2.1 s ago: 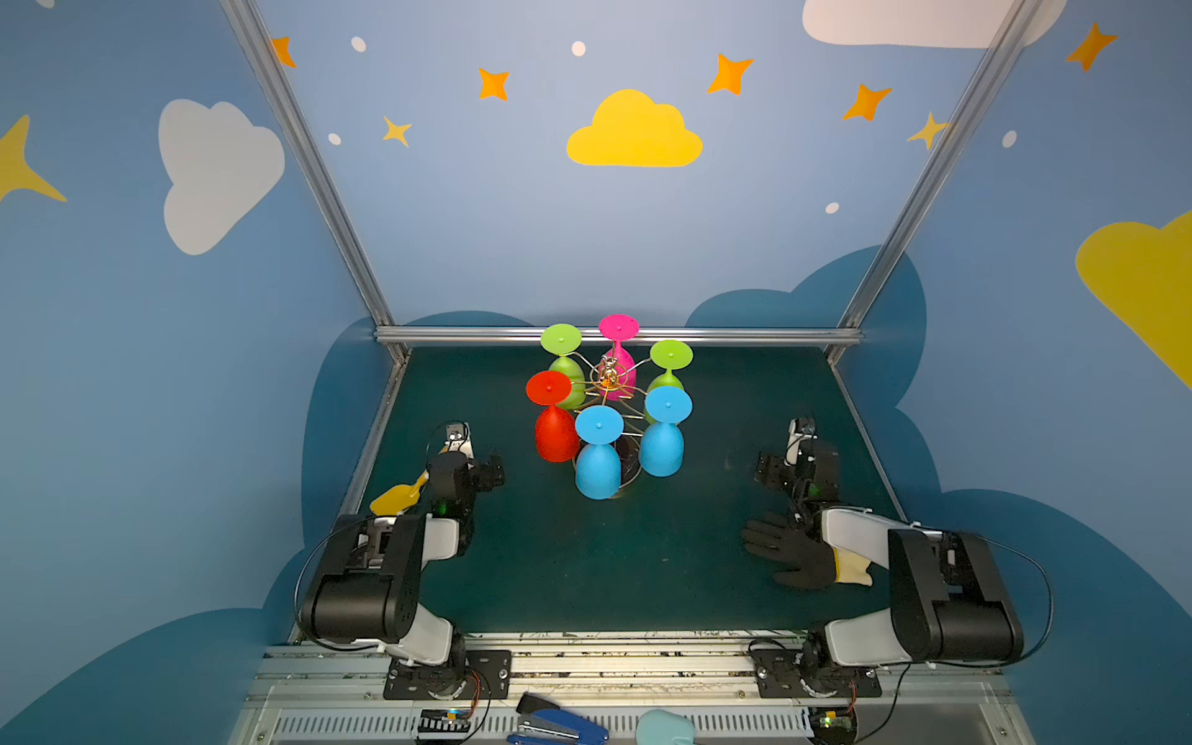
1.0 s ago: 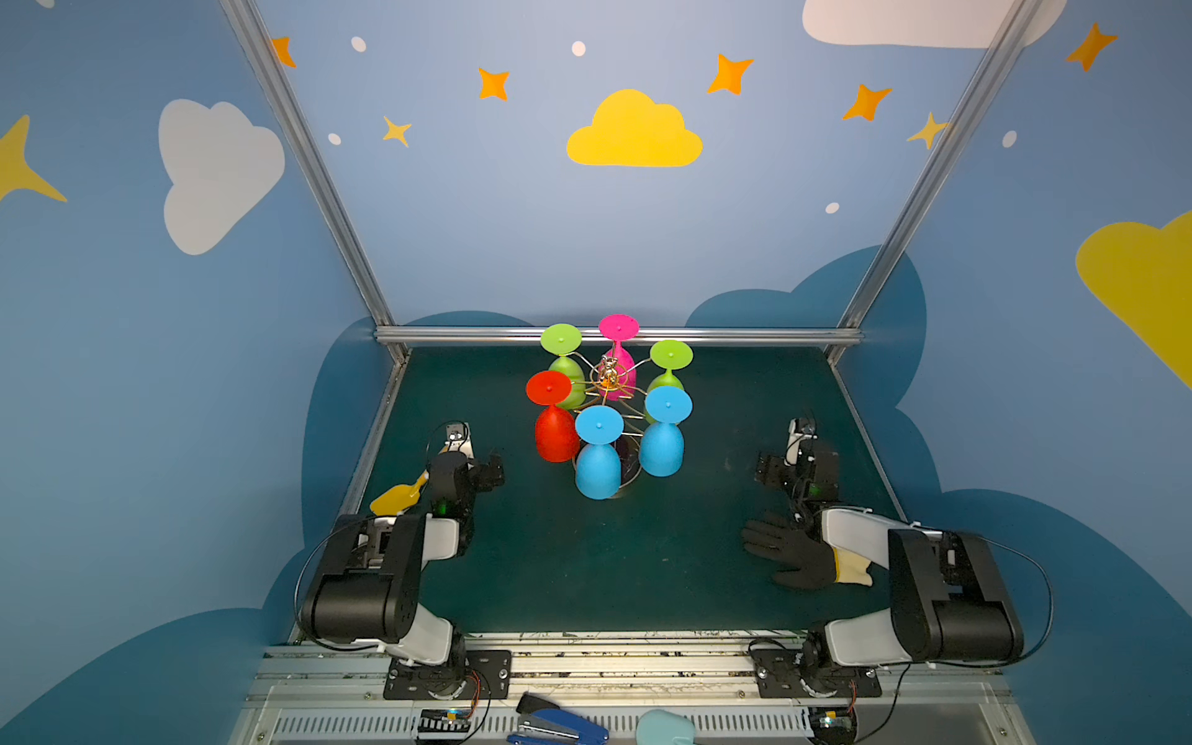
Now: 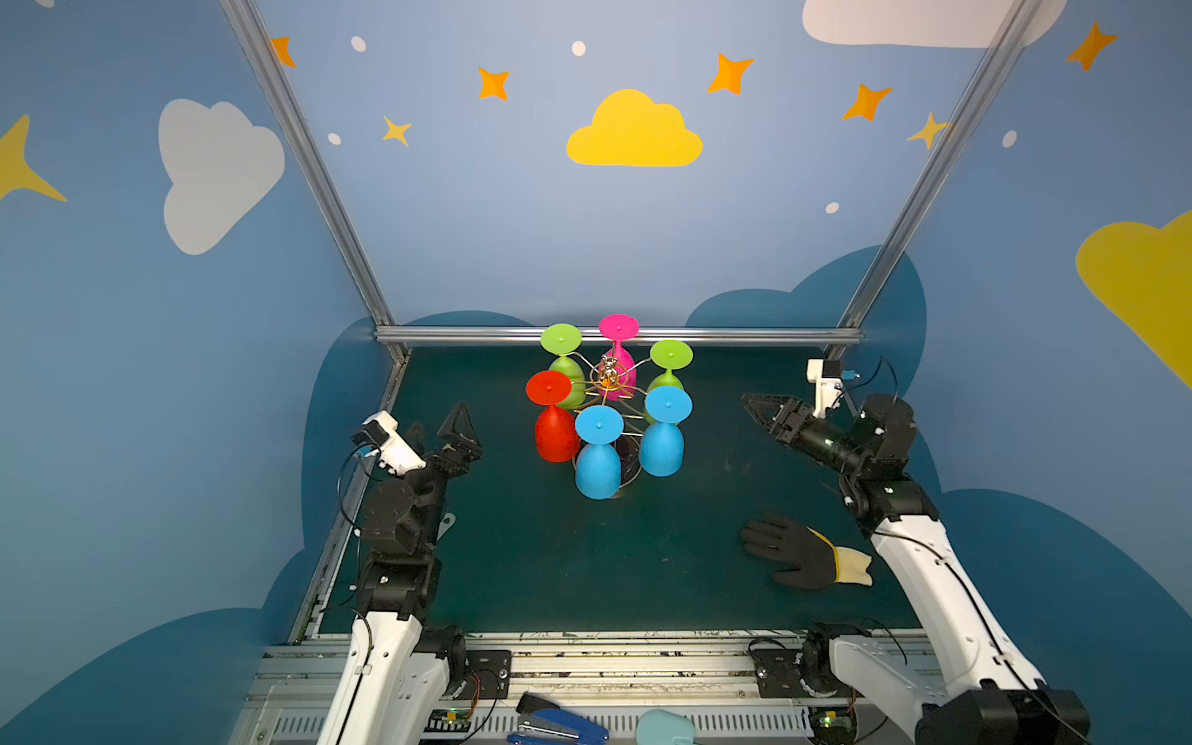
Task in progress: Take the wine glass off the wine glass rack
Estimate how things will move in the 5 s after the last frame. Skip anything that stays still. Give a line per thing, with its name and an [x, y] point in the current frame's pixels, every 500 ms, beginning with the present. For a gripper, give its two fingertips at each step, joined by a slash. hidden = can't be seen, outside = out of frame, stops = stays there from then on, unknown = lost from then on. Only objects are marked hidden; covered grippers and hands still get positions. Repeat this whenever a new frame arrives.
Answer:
blue wine glass: [663, 436] [663, 436] [663, 436] [665, 430] [666, 423] [667, 420] [664, 415] [659, 408] [655, 404] stops
robot's left gripper: [421, 423]/[462, 406] [450, 412]/[497, 408] [447, 420]/[493, 414] stops
robot's right gripper: [745, 398]/[755, 406] [700, 403]/[705, 410] [680, 402]/[683, 407] [680, 401]/[681, 403] [681, 399]/[682, 399] [683, 398]/[683, 398] [686, 393]/[686, 393] [677, 387]/[677, 387] [669, 382]/[669, 382] [661, 377]/[661, 377] [658, 375]/[658, 375]

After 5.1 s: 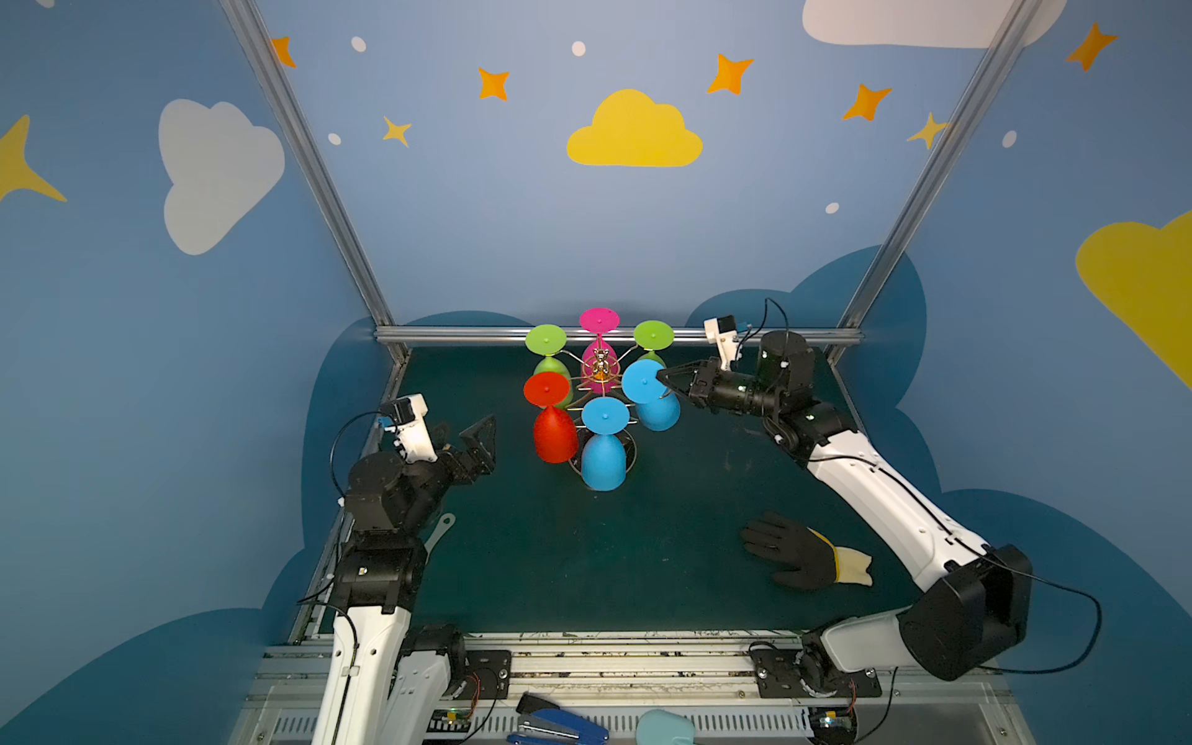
blue wine glass: [654, 397] [653, 395] [652, 393] [648, 393] [649, 403] [661, 417] [684, 431] [720, 412] [725, 385] [705, 383] [695, 382]
robot's left gripper: [448, 424]/[493, 419] [448, 424]/[492, 419] [448, 424]/[492, 419] [448, 424]/[492, 419] [448, 424]/[492, 419] [448, 424]/[492, 419] [438, 424]/[484, 420] [472, 389]/[505, 390] [580, 366]/[599, 377] [657, 367]/[675, 381] [679, 379]/[686, 387]
robot's right gripper: [658, 375]/[658, 375] [656, 375]/[656, 375] [655, 375]/[655, 375] [648, 375]/[648, 375] [649, 384]/[649, 384] [658, 397]/[658, 397] [686, 415]/[686, 415] [741, 409]/[741, 409] [739, 379]/[739, 379] [720, 386]/[720, 386] [712, 384]/[712, 384]

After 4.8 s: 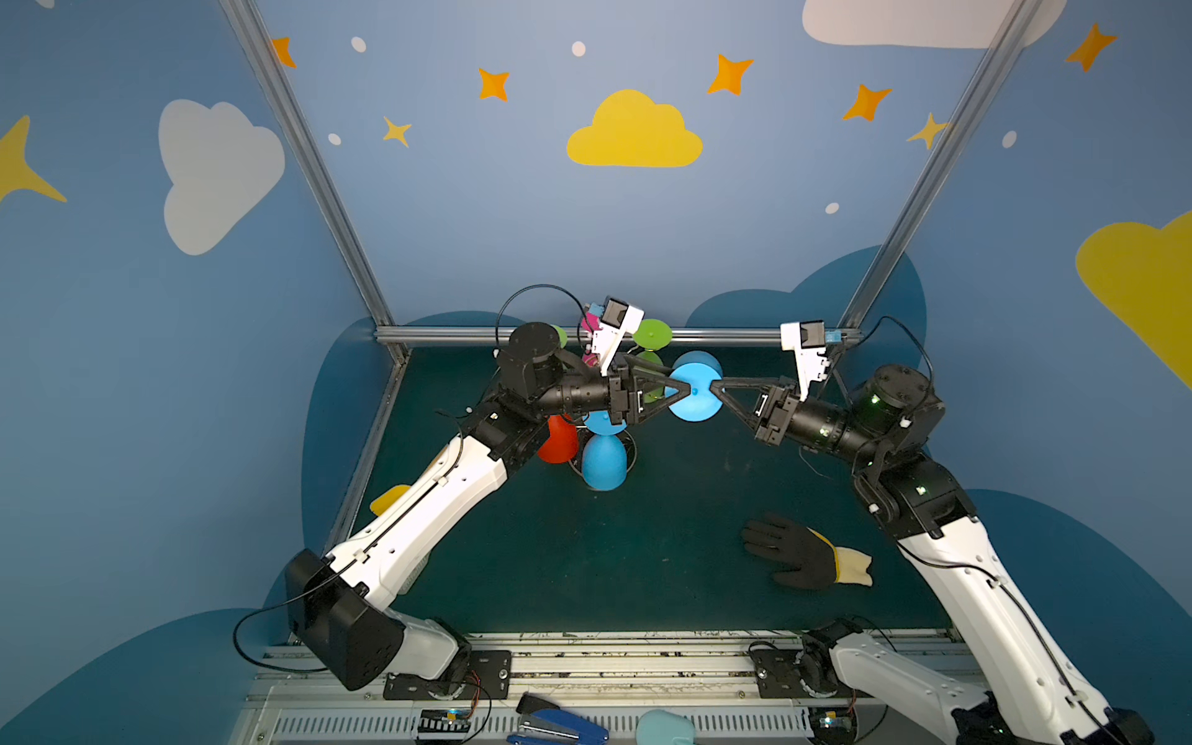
blue wine glass: [695, 384] [694, 380] [689, 375] [682, 371] [683, 372] [684, 372] [685, 371] [713, 369] [738, 391] [726, 406] [716, 415]
robot's left gripper: [675, 373]/[686, 387] [686, 382]/[686, 383] [687, 377]/[687, 377] [673, 363]/[673, 363] [673, 363]/[673, 363] [674, 362]/[674, 362] [673, 358]/[673, 358] [663, 362]/[671, 362] [651, 346]/[679, 378] [665, 342]/[689, 380] [675, 355]/[690, 384]
robot's right gripper: [713, 385]/[713, 385] [710, 382]/[710, 382] [711, 386]/[721, 377] [732, 418]/[768, 388] [698, 401]/[733, 358] [674, 394]/[704, 351] [671, 390]/[693, 356] [695, 394]/[723, 368] [719, 411]/[750, 393] [710, 426]/[739, 409] [695, 438]/[722, 419]

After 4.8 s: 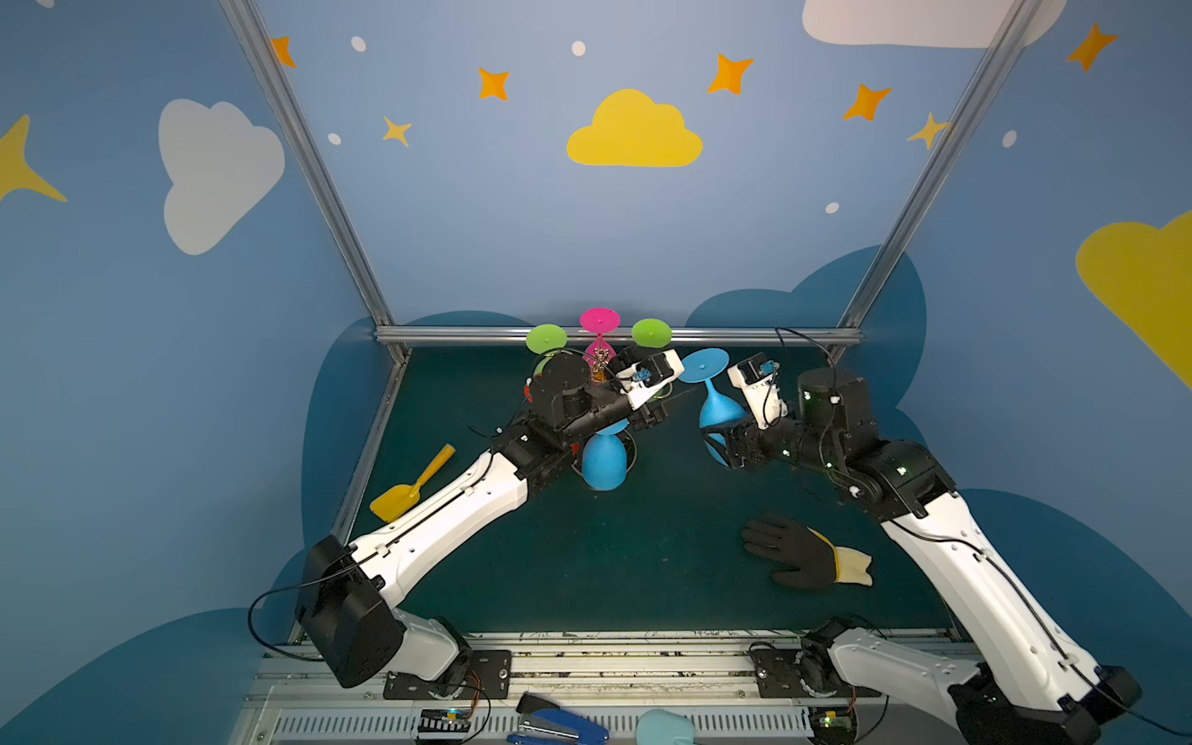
blue wine glass: [721, 413] [710, 417] [708, 412] [708, 404] [710, 402] [712, 404] [722, 401] [741, 394] [743, 387] [716, 375] [711, 373]
robot's left gripper: [672, 349]/[692, 385] [680, 366]/[687, 379] [674, 366]/[675, 368] [660, 368]/[660, 368] [643, 368]/[643, 368] [650, 376]/[650, 376] [639, 366]/[660, 383] [569, 349]/[616, 370] [486, 369]/[542, 380] [460, 395]/[518, 402] [454, 399]/[513, 406]
robot's right gripper: [703, 431]/[732, 413] [694, 437]/[722, 419] [692, 431]/[722, 413] [723, 410]/[755, 384] [762, 427]/[784, 413] [736, 413]/[740, 410] [740, 403]/[740, 403] [786, 398]/[786, 398] [770, 387]/[770, 386] [735, 363]/[735, 363] [731, 362]/[731, 362]

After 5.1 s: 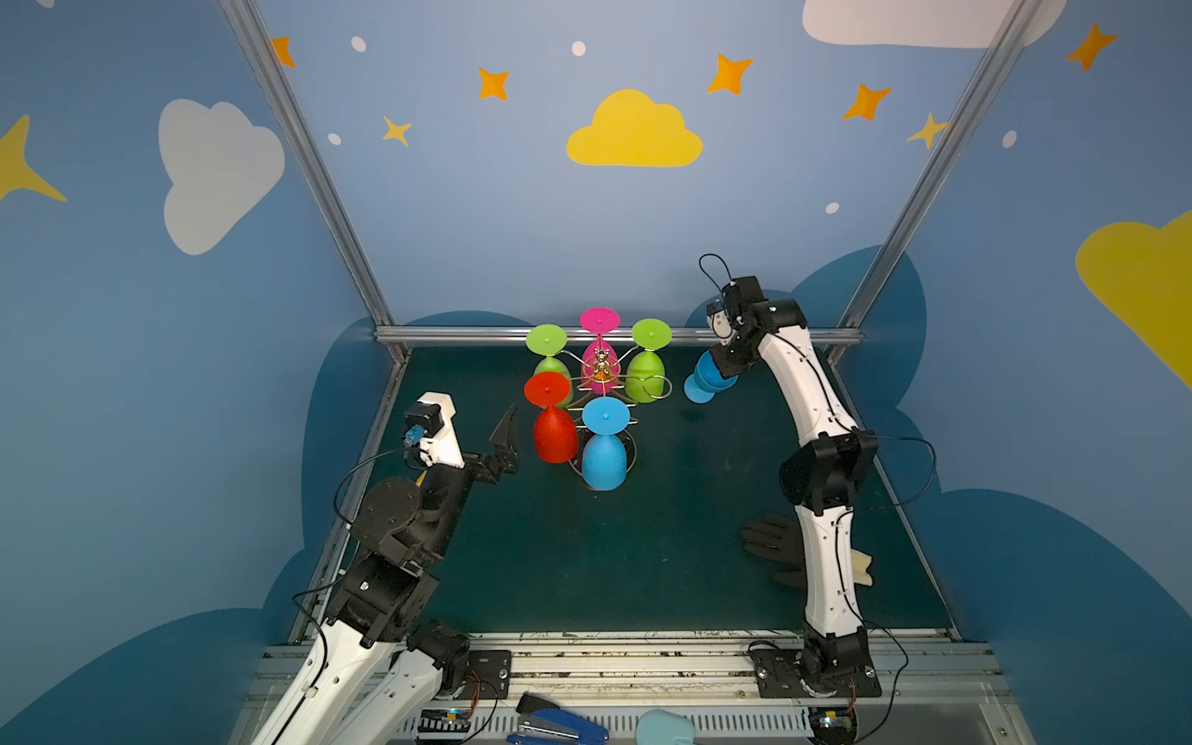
blue wine glass: [603, 447] [603, 447] [603, 447] [603, 447] [603, 447] [603, 447] [603, 447] [603, 447] [603, 447] [607, 432] [608, 423]
robot's right gripper: [730, 366]/[730, 366] [724, 381]/[724, 381] [713, 386]/[725, 381] [708, 377]/[731, 370] [721, 346]/[748, 344] [722, 400]/[741, 402] [680, 431]/[693, 432] [638, 434]/[650, 436] [623, 414]/[632, 417] [616, 414]/[620, 416] [617, 411]/[617, 411]

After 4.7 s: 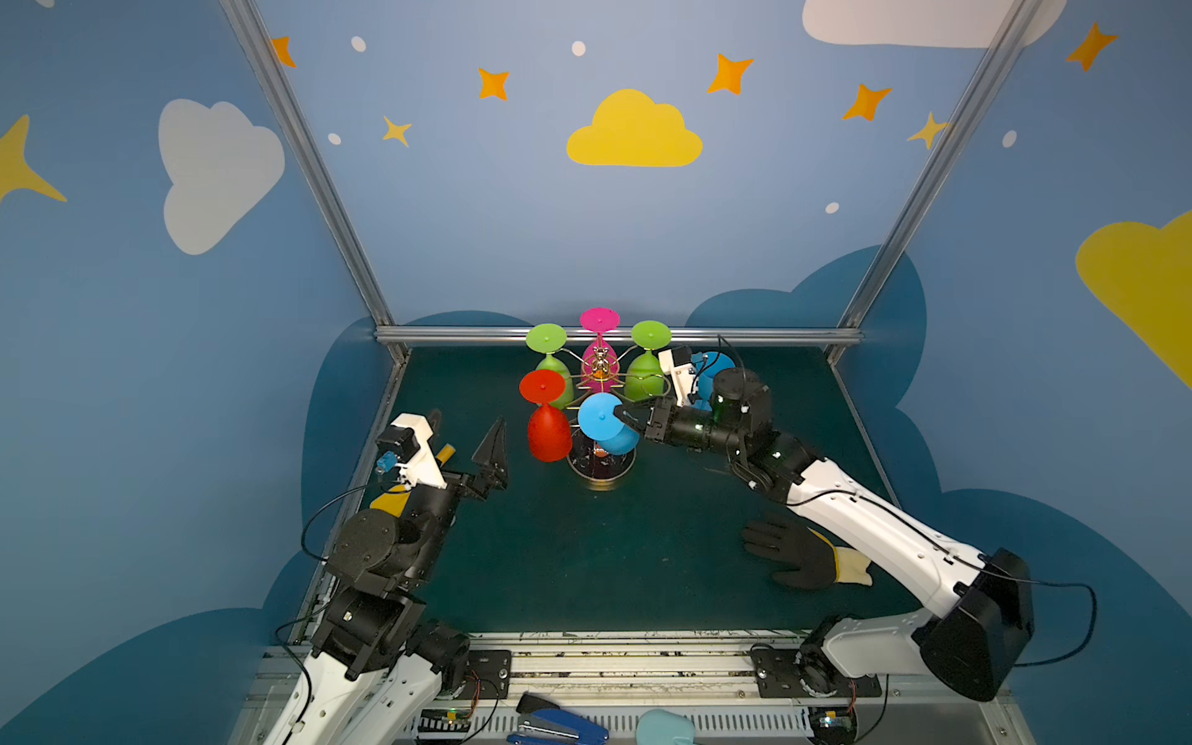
blue wine glass: [609, 425] [607, 421] [605, 418] [604, 415] [605, 415] [604, 413] [603, 410] [598, 414] [591, 419] [592, 428] [625, 445]
robot's right gripper: [617, 410]/[617, 410] [617, 410]/[617, 410] [620, 396]/[620, 397] [620, 396]/[620, 396] [620, 395]/[620, 395] [621, 392]/[621, 392] [618, 387]/[618, 387] [611, 383]/[611, 383] [603, 388]/[603, 388] [596, 409]/[596, 409] [625, 441]/[625, 441]

